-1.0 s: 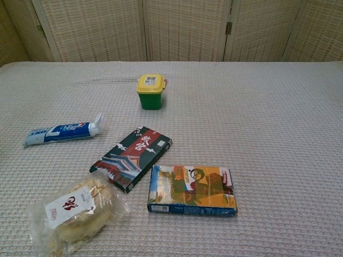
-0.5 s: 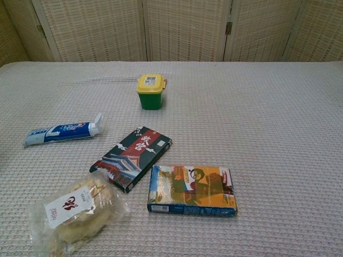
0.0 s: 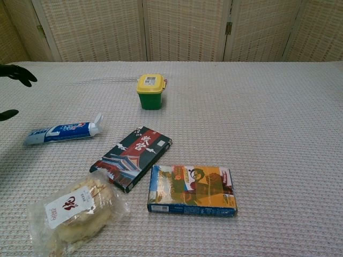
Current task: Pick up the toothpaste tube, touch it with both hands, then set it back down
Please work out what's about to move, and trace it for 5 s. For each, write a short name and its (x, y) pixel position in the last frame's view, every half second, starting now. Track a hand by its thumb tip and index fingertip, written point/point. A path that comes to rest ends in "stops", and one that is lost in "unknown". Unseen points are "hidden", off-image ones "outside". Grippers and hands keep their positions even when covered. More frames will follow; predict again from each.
blue and white toothpaste tube: (64, 132) (64, 132) (61, 129) (60, 128) (61, 126) (79, 118) (114, 109) (139, 110) (144, 108) (144, 103) (139, 95)
left robot hand: (17, 112)/(36, 80) (58, 133)/(73, 104) (55, 135)/(69, 109) (57, 136)/(66, 118) (59, 132)/(64, 118) (76, 125)/(79, 109) (108, 116)/(114, 98) (133, 117)/(138, 97) (139, 116)/(143, 96) (137, 111)/(140, 92) (132, 105)/(134, 85)
right robot hand: outside outside outside outside outside outside (302, 93)/(252, 37) (249, 105)/(201, 55) (227, 117)/(184, 74) (232, 119)/(193, 79) (234, 100)/(192, 29)

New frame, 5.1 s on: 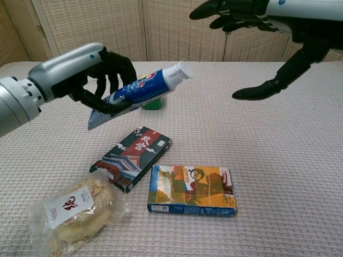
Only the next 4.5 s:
blue and white toothpaste tube: (138, 93) (153, 85) (152, 76) (150, 72) (146, 72) (133, 85) (106, 106) (86, 124) (89, 130) (89, 130)
left robot hand: (131, 103)/(132, 84) (145, 97)/(145, 77) (146, 89)/(145, 69) (145, 84)/(143, 64) (141, 83)/(139, 63) (128, 94)/(127, 75) (103, 113)/(105, 96) (80, 119)/(85, 100) (73, 111)/(84, 86) outside
right robot hand: (234, 96)/(191, 17) (184, 85)/(155, 4) (159, 74)/(138, 2) (145, 57)/(141, 10) (151, 50)/(146, 7) (187, 27)/(184, 0) (235, 32)/(235, 0) (297, 59)/(287, 1) (331, 72)/(311, 2) outside

